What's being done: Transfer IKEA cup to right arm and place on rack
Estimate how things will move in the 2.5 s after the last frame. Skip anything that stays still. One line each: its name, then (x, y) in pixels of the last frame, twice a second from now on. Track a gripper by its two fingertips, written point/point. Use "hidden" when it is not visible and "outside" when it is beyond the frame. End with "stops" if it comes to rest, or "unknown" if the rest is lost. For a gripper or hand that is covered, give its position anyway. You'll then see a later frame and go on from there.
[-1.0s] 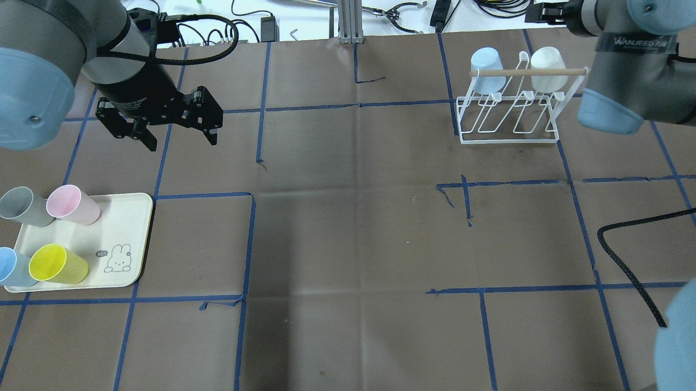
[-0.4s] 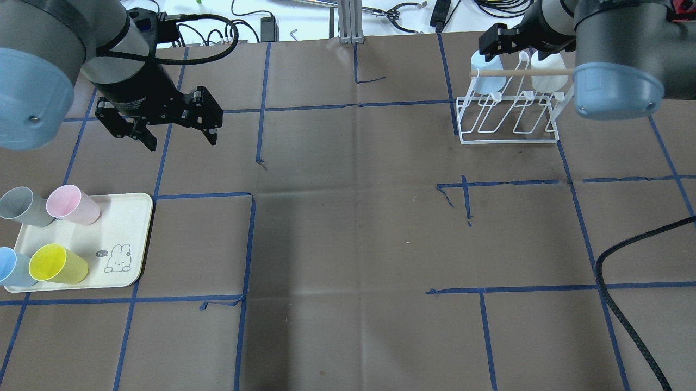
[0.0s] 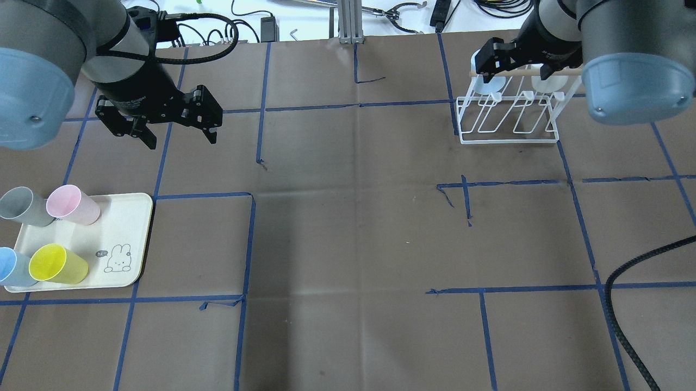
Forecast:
robot's right gripper: (489, 90)/(543, 88) (472, 119)/(531, 118) (459, 128)/(518, 125) stops

